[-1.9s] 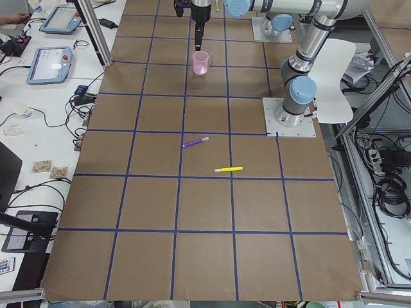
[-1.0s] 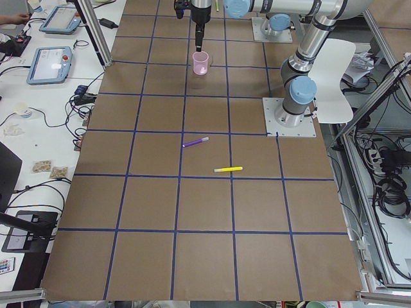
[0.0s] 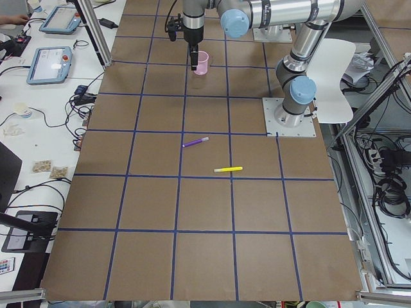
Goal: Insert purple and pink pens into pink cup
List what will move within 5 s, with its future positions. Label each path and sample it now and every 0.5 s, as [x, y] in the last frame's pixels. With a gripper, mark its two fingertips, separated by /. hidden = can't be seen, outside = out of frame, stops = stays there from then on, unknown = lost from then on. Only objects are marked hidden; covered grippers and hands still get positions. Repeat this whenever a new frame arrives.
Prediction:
purple pen: [195, 142] [195, 142] [195, 142] [195, 142] [195, 142] [195, 142] [195, 142] [195, 142] [193, 135] [189, 119] [185, 103]
robot's left gripper: [194, 69]/[193, 56] [193, 112]/[187, 98] [186, 135]/[180, 120] [185, 146]/[179, 132] [187, 149]/[182, 135] [188, 150]/[183, 138] [189, 150]/[185, 140] [189, 147]/[188, 144] [183, 144]/[182, 141] [173, 126]/[172, 123] [174, 102]/[173, 99]
robot's right gripper: outside outside outside [208, 4]/[196, 4] [208, 5]/[197, 6] [208, 7]/[198, 7] [207, 8]/[200, 8] [205, 7]/[203, 7] outside outside outside

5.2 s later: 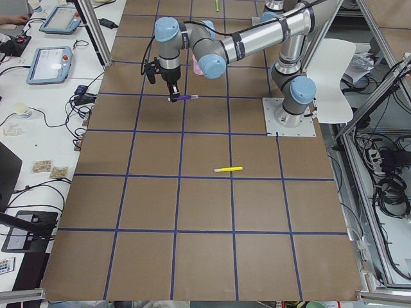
purple pen: [184, 98] [185, 96] [186, 95] [186, 91] [184, 79] [182, 68] [185, 58] [192, 48] [194, 50] [195, 54] [197, 58]
robot's left gripper: [176, 97]/[175, 95] [177, 97]/[176, 94] [178, 97]/[176, 95] [177, 98]/[176, 95] [177, 97]/[176, 95] [172, 81]/[171, 79] [176, 53]/[175, 51] [185, 48]/[184, 46] [187, 51]/[186, 49] [188, 54]/[187, 52] [190, 58]/[189, 56]
robot's right gripper: outside [201, 9]/[198, 9] [205, 28]/[202, 27] [205, 40]/[202, 39] [207, 45]/[199, 43] [205, 28]/[191, 22] [201, 0]/outside outside outside stops

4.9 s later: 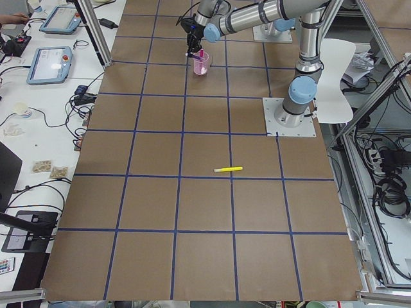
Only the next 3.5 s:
robot's left gripper: [190, 58]/[189, 56] [191, 59]/[187, 53] [192, 58]/[186, 49] [183, 59]/[179, 50] [181, 69]/[179, 57] [192, 71]/[190, 58] [198, 63]/[198, 51] [199, 61]/[199, 49]

